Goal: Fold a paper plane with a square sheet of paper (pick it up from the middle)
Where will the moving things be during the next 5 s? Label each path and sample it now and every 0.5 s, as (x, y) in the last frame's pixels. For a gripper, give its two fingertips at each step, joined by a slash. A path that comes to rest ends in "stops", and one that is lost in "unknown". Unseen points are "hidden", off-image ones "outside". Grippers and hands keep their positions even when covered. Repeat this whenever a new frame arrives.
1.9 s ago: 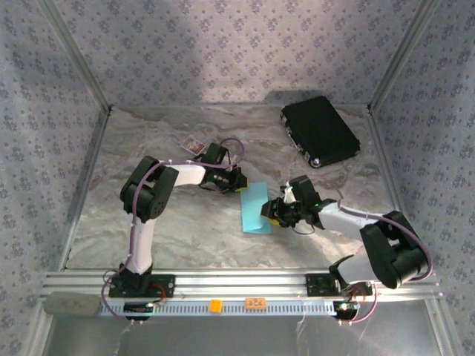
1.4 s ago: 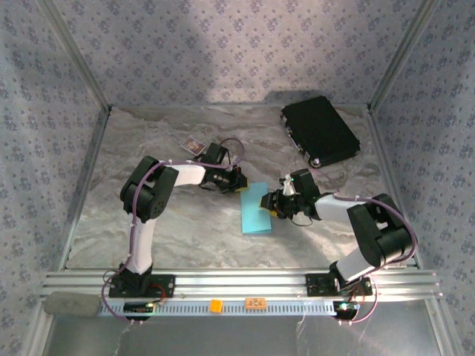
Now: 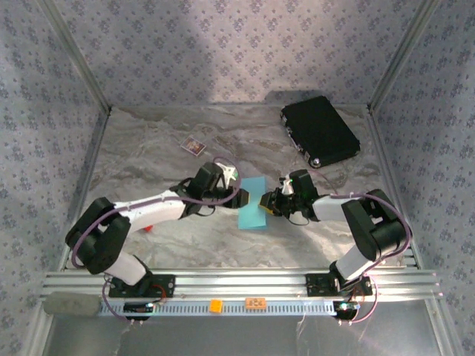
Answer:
robot's left gripper: (238, 196)/(248, 198) (253, 216)/(261, 228) (257, 215)/(265, 229) (256, 213)/(262, 227) (258, 214)/(263, 224) (258, 216)/(260, 220) (257, 214)/(257, 214) (254, 213)/(254, 213) stops
robot's right gripper: (259, 204)/(261, 206) (259, 203)/(261, 205) (259, 203)/(261, 204) (259, 203)/(261, 204) (260, 202)/(262, 203) (260, 202)/(262, 203) (264, 200)/(268, 203) (264, 209)/(266, 210) (258, 213)/(259, 213) stops

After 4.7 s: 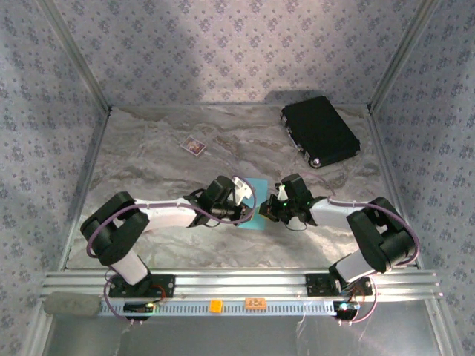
robot's right gripper: (258, 212)/(259, 213) (258, 212)/(259, 213) (258, 212)/(259, 213) (260, 214)/(261, 214) (258, 219)/(259, 219) (266, 218)/(266, 218) (266, 215)/(266, 215) (266, 216)/(267, 216) (269, 216)/(269, 216) stops

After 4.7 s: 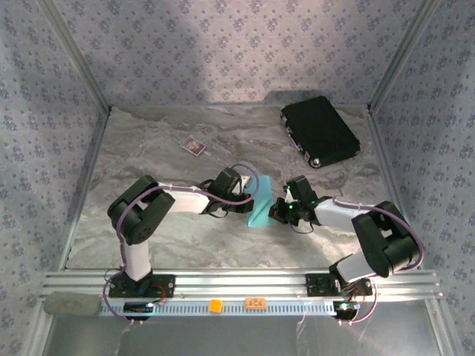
robot's right gripper: (270, 215)/(270, 216) (268, 213)/(269, 213) (264, 217)/(265, 217) (264, 217)/(265, 217) (264, 217)/(265, 217) (264, 217)/(265, 217) (264, 217)/(265, 217) (264, 217)/(265, 217) (264, 216)/(265, 217) (264, 216)/(265, 217) (262, 205)/(262, 206)

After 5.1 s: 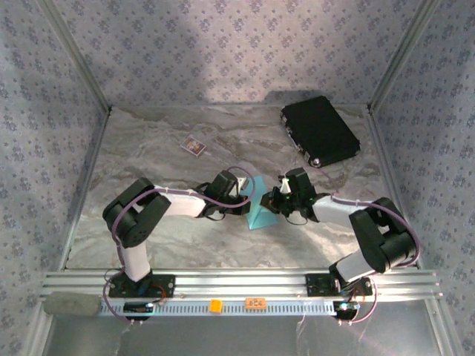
robot's left gripper: (249, 208)/(249, 208) (249, 208)/(249, 208) (249, 208)/(249, 208) (249, 208)/(249, 208) (249, 208)/(249, 208) (249, 208)/(249, 208) (249, 208)/(249, 208) (249, 207)/(249, 207) (244, 204)/(249, 204) (251, 203)/(252, 203) (259, 212)/(259, 212)
robot's right gripper: (259, 203)/(260, 204) (255, 207)/(255, 207) (257, 209)/(258, 210) (261, 204)/(262, 204) (265, 195)/(265, 195) (266, 200)/(266, 200) (268, 193)/(268, 193) (260, 206)/(260, 206) stops

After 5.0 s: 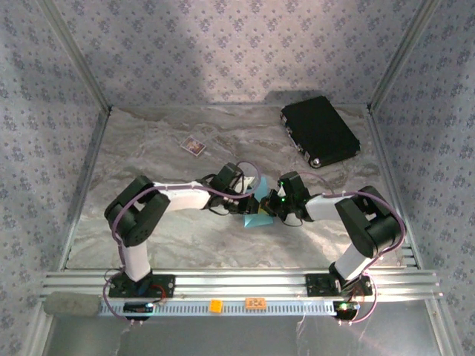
robot's left gripper: (259, 212)/(259, 212) (259, 215)/(259, 215) (256, 216)/(256, 216) (251, 219)/(252, 219) (255, 217)/(256, 217) (253, 221)/(254, 221) (248, 226)/(249, 226) (244, 227)/(245, 227) (251, 218)/(251, 218) stops

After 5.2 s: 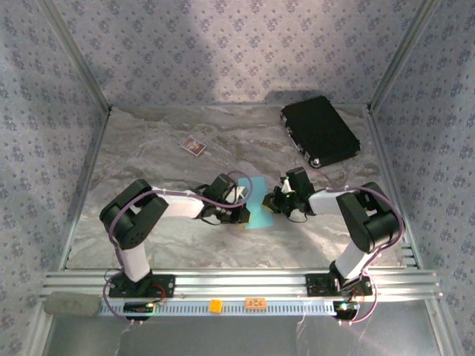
light blue folded paper: (255, 202) (255, 202) (255, 203) (255, 203) (255, 203) (255, 203) (255, 203) (255, 203) (263, 200) (273, 195) (287, 194)
robot's left gripper: (249, 221)/(249, 221) (248, 220)/(248, 220) (253, 199)/(255, 199) (249, 210)/(249, 210) (249, 209)/(249, 209) (249, 209)/(249, 209) (249, 209)/(249, 209) (249, 210)/(249, 210) (246, 210)/(249, 210) (231, 189)/(238, 190) (199, 185)/(215, 184)
robot's right gripper: (262, 204)/(263, 205) (272, 195)/(272, 195) (268, 213)/(270, 214) (263, 216)/(269, 220) (259, 215)/(266, 220) (257, 203)/(265, 208) (260, 200)/(265, 205) (263, 201)/(265, 204) (265, 202)/(265, 203) (276, 192)/(276, 192) (290, 191)/(290, 191)

